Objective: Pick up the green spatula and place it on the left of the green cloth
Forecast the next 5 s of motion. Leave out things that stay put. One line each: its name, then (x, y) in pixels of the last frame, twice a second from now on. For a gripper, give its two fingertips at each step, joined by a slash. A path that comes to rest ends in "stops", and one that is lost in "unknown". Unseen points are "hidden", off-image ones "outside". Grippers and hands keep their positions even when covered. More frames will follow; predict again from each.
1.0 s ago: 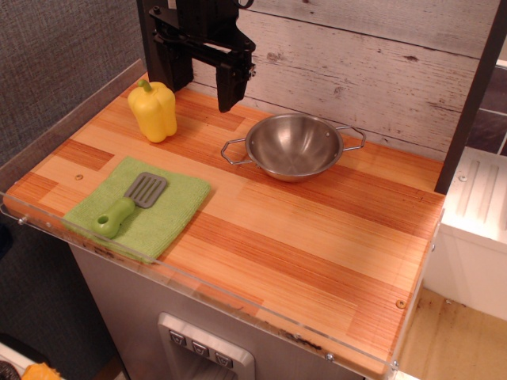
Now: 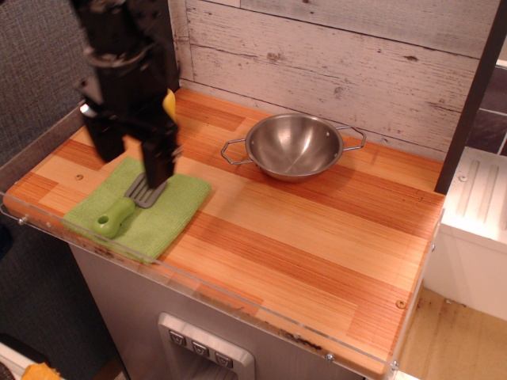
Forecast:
green-handled spatula: (130, 204) (130, 204) (130, 204) (128, 204) (104, 187) (79, 169) (68, 164) (67, 164) (73, 167) stops
black robot gripper: (112, 159)/(157, 185) (101, 193)/(146, 219) (91, 209)/(135, 233) (92, 221)/(120, 236) (69, 207)/(92, 220) (41, 189)/(65, 202) (31, 178)/(54, 192) (26, 174)/(55, 190) (25, 173)/(64, 192) (65, 144)/(107, 163) (97, 146)/(138, 167)

